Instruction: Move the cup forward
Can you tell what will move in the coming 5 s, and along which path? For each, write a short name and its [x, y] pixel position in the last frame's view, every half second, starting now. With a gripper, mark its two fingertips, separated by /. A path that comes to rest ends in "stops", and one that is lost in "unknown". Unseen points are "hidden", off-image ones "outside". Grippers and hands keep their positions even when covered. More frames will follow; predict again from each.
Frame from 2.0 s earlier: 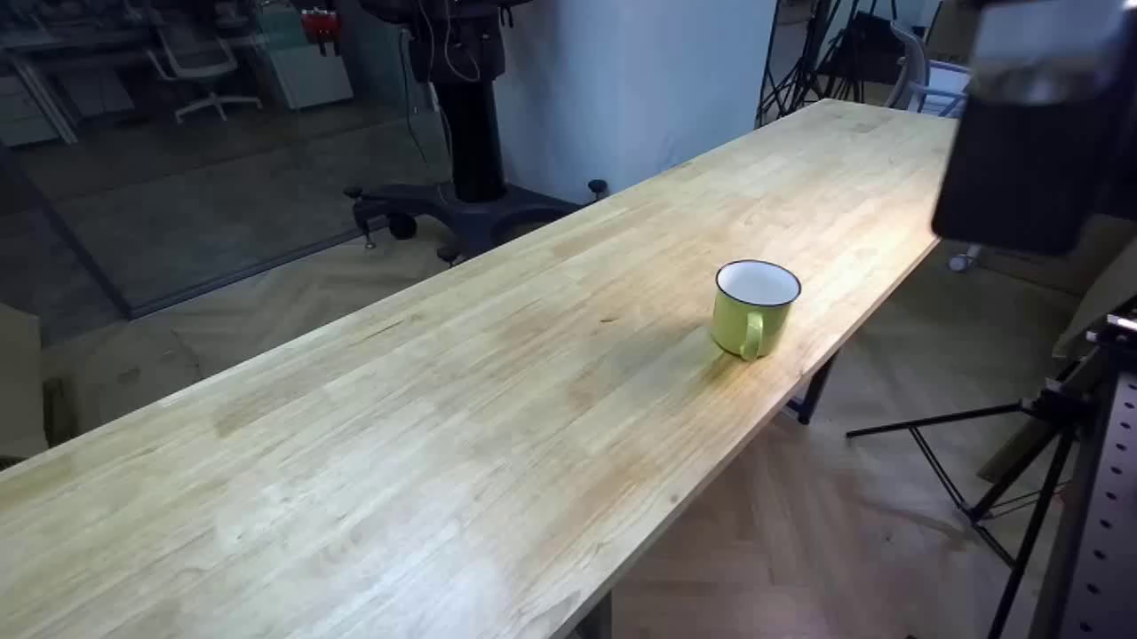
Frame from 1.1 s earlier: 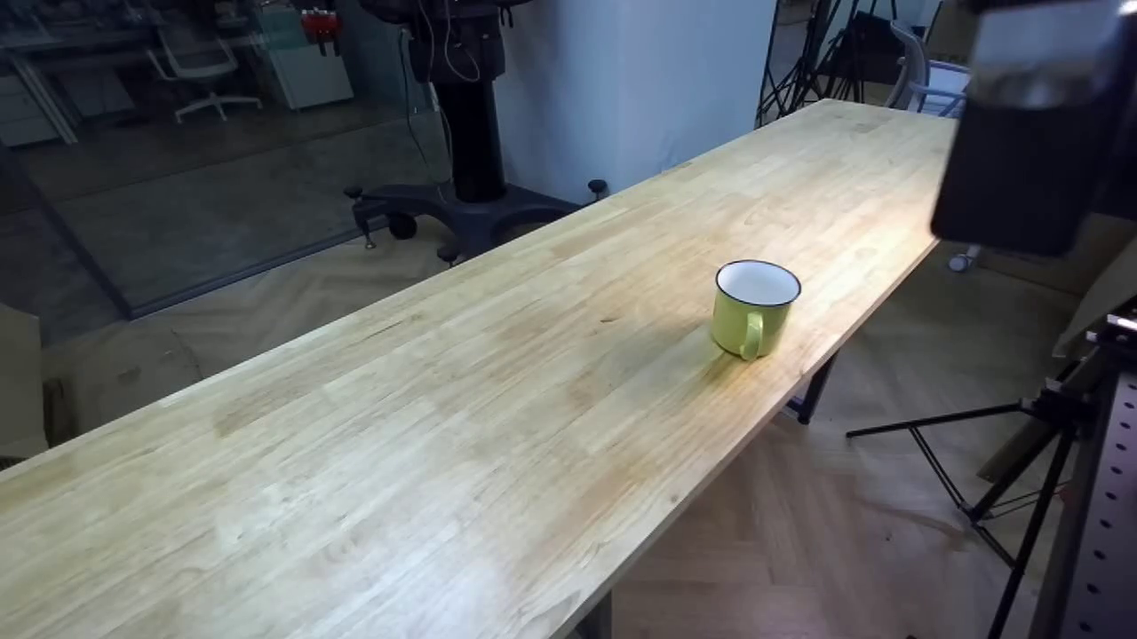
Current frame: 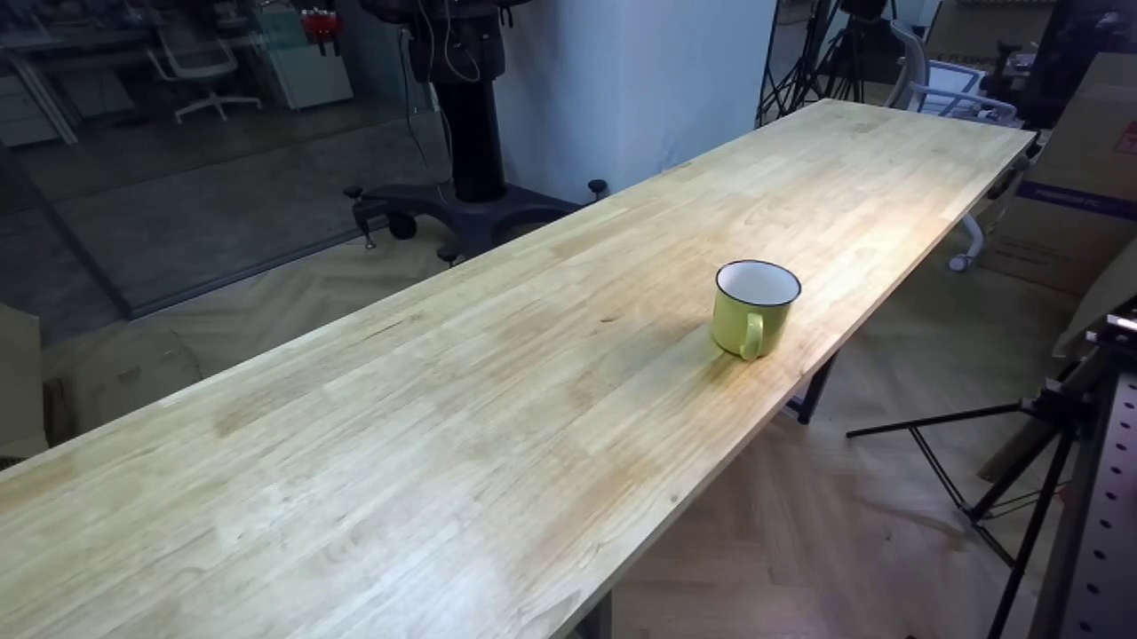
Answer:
gripper: outside/[864, 4] outside outside [971, 8]/[898, 9] [933, 75]/[865, 87] [850, 134]/[793, 154] [796, 166]/[742, 186] [799, 186]/[745, 208] [806, 217]/[755, 242] [826, 227]/[776, 253] [841, 248]/[795, 271]

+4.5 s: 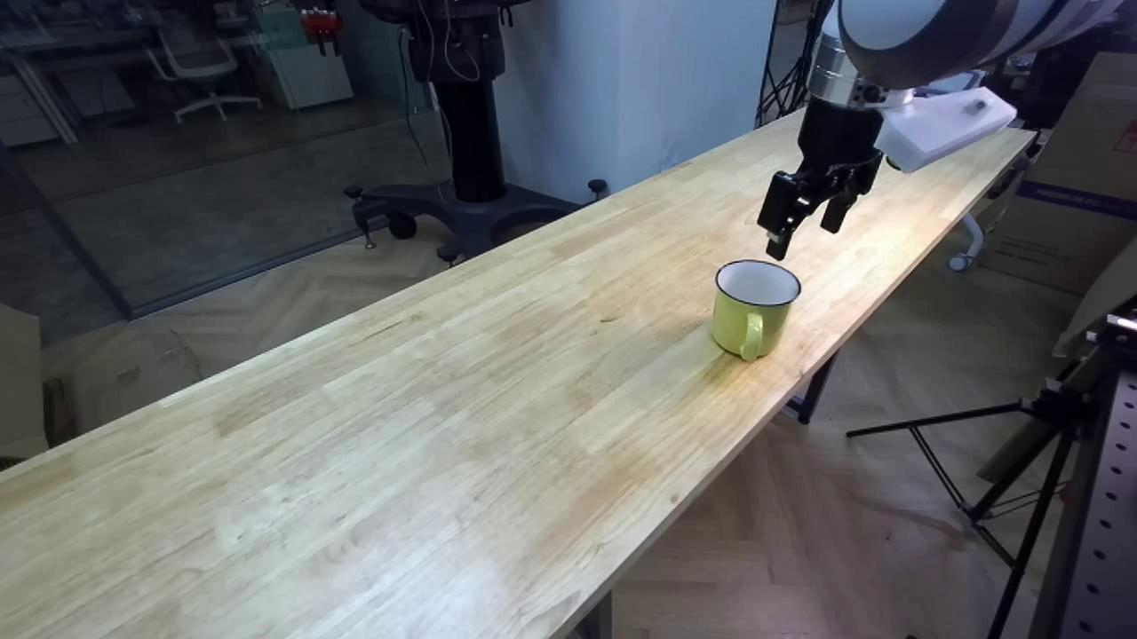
yellow-green enamel mug: [755, 309] [755, 309] [755, 309] [755, 308] [754, 307] [751, 305] [743, 299] [734, 281] [703, 257] [663, 247] [635, 244]
gripper: [827, 228]/[778, 253] [842, 249]/[796, 272] [825, 243]/[783, 267] [803, 242]/[765, 267] [792, 258]/[760, 281] [770, 274]/[758, 285] [762, 281]/[758, 285] [757, 253]/[753, 257] [728, 230]/[724, 234] [678, 223]/[673, 226] [658, 220]/[653, 222]

